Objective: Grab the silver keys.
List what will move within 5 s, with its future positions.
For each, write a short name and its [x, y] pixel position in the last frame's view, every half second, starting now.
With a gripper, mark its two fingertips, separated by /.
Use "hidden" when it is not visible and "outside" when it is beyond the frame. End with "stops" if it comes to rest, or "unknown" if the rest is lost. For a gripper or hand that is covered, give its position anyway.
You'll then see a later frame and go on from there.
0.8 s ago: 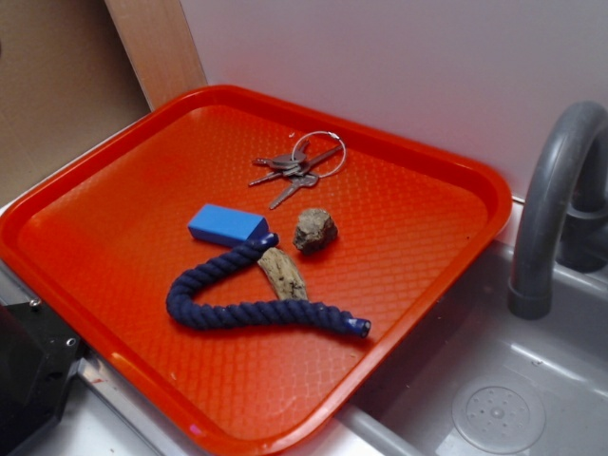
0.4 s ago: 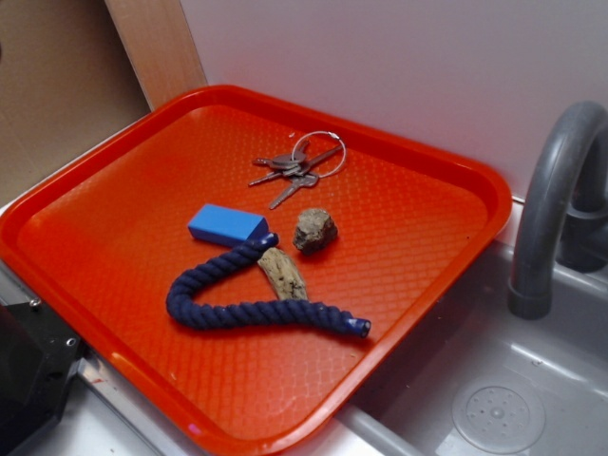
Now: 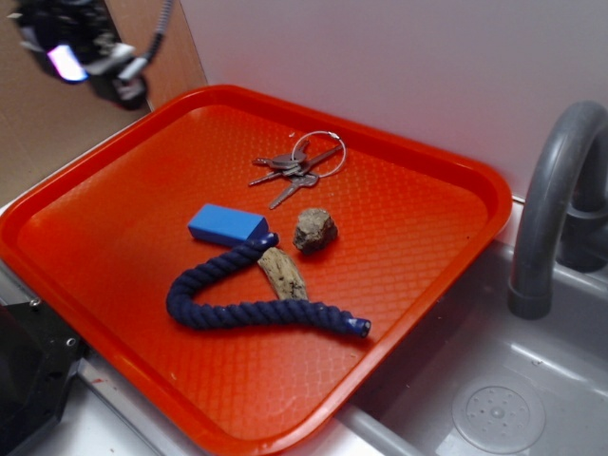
silver keys on wire ring: [296, 169] [296, 169] [296, 169] [296, 169] [296, 169] [295, 169] [293, 169] [289, 172] [286, 178] [283, 182] [283, 182]
robot's right gripper: [82, 81]/[128, 100] [230, 87]/[263, 95] [272, 124]/[300, 136] [265, 134]/[297, 151] [296, 130]/[330, 154] [304, 140]/[334, 161] [310, 142]/[330, 157] [322, 147]/[333, 155] [303, 147]/[311, 153] [235, 55]/[243, 60] [249, 72]/[261, 82]

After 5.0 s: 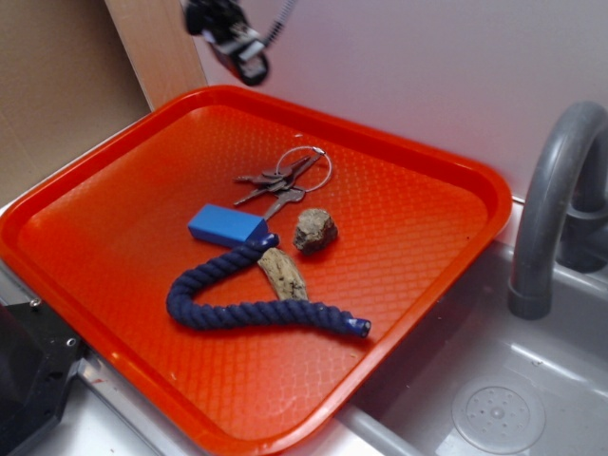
silver keys on wire ring: [283, 182] [283, 182] [284, 182] [284, 182] [285, 181] [283, 182] [281, 183] [280, 186] [275, 201] [271, 203] [248, 149]
blue rectangular block: [228, 226] [228, 226] [229, 225] [229, 225] [230, 224] [229, 225] [228, 226] [227, 227] [219, 232] [215, 235] [213, 237]
robot's right gripper: [249, 72]/[261, 82] [288, 104]/[296, 136] [304, 115]/[307, 156] [330, 124]/[326, 167] [337, 126]/[333, 166] [325, 131]/[319, 169] [320, 144]/[311, 184] [332, 152]/[325, 188] [316, 175]/[312, 194] [307, 180]/[305, 193] [252, 106]/[256, 117]

